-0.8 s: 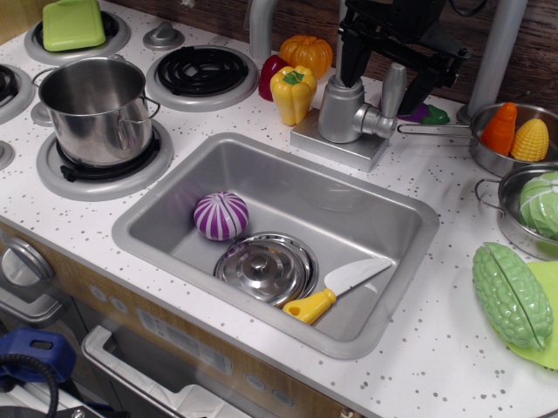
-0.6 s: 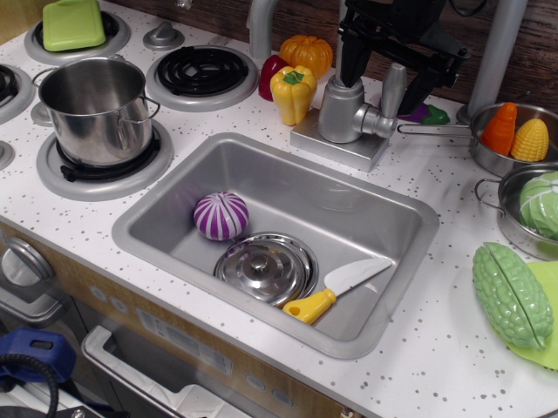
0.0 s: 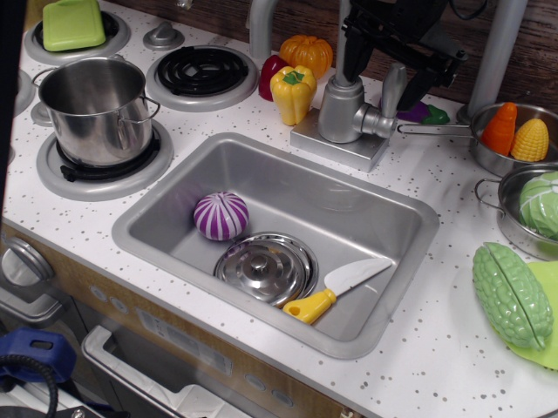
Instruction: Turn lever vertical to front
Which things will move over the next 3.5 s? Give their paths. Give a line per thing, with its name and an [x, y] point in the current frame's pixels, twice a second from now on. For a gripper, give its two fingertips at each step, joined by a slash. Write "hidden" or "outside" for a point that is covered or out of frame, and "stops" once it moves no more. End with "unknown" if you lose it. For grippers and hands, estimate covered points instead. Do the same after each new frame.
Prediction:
gray faucet lever: [390, 101] [390, 101] [390, 101] [390, 101] [388, 103] [384, 110] [379, 121] [375, 131]
black robot gripper: [350, 81]/[404, 111] [357, 83]/[408, 111] [365, 85]/[406, 107] [373, 88]/[404, 103] [371, 97]/[401, 111] [364, 115]/[394, 126] [355, 138]/[385, 148] [349, 158]/[379, 166]

